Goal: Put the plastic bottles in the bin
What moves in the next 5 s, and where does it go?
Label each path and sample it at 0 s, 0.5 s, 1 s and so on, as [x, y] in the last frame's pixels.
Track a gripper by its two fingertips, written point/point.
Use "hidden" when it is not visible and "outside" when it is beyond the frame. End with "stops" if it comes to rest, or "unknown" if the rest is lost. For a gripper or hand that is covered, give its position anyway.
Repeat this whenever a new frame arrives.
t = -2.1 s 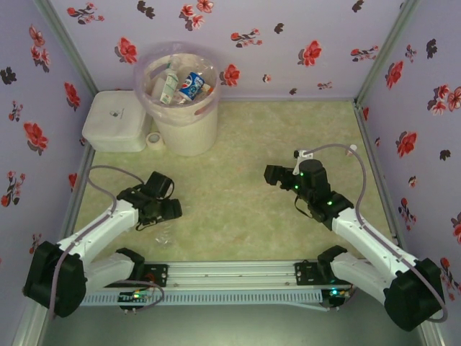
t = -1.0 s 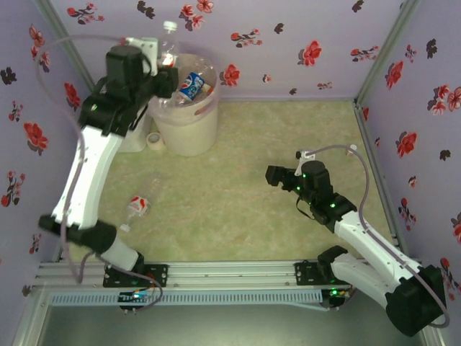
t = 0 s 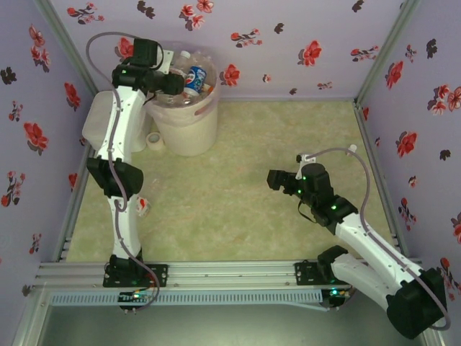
clear plastic bottle with red label: [143, 199] [143, 199] [143, 199] [143, 199] [142, 199] [142, 199] [176, 176] [210, 170] [218, 172] [219, 166] [220, 118]
robot's left gripper: [168, 84]/[180, 86] [160, 84]/[183, 86] [125, 116]/[156, 118] [126, 202]/[153, 195] [131, 207]/[154, 197] [138, 210]/[152, 203] [167, 186]/[180, 183] [210, 179]/[219, 184] [213, 182]/[221, 188] [212, 184]/[220, 190] [207, 176]/[221, 186]
robot's right gripper: [273, 172]/[295, 175] [272, 172]/[294, 174] [267, 173]/[288, 175] [261, 171]/[282, 172] [261, 167]/[283, 169] [262, 167]/[283, 169] [261, 160]/[282, 162] [234, 152]/[251, 151] [220, 156]/[237, 154] [218, 148]/[238, 149] [221, 141]/[232, 141]

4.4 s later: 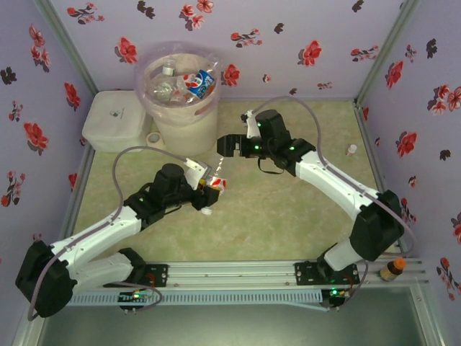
clear plastic bottle with red label: [174, 86] [174, 86] [174, 86] [174, 86] [175, 88] [175, 89] [174, 89] [173, 89] [163, 79] [153, 81] [153, 81]
clear plastic bottle with red label: [219, 175] [220, 128] [221, 81] [219, 35] [207, 51] [205, 58] [208, 60] [212, 63] [193, 67] [177, 63] [177, 63]
Pepsi bottle with blue label: [201, 82] [201, 82] [201, 82] [201, 82] [201, 86] [201, 88] [200, 90] [199, 92] [186, 89] [177, 88] [177, 88]
white bin with purple liner: [181, 101] [181, 101] [181, 101] [181, 101] [181, 101] [181, 101] [181, 101] [181, 101] [175, 97] [166, 97] [165, 97]
robot's left gripper: [212, 184]/[220, 190] [211, 180]/[220, 187] [183, 157]/[207, 168] [134, 129]/[158, 121] [124, 117]/[146, 105] [125, 109]/[146, 97] [128, 109]/[148, 97] [132, 110]/[152, 99] [137, 107]/[155, 97] [137, 108]/[155, 98] [116, 104]/[138, 93]
robot's right gripper: [218, 146]/[238, 146] [220, 144]/[232, 144] [241, 86]/[250, 86] [238, 20]/[250, 17] [213, 26]/[223, 23] [207, 44]/[218, 40] [211, 48]/[231, 41] [231, 32]/[238, 32] [208, 55]/[214, 54] [200, 73]/[211, 71] [230, 49]/[246, 49]

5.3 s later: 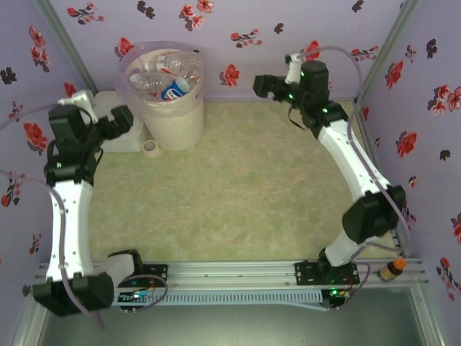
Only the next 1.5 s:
robot's left gripper: [97, 120]/[124, 109] [109, 180]/[134, 170] [118, 169]/[142, 162] [129, 162]/[154, 160]
robot's right gripper: [257, 79]/[280, 80] [301, 162]/[327, 164] [308, 157]/[333, 161] [310, 157]/[334, 162]

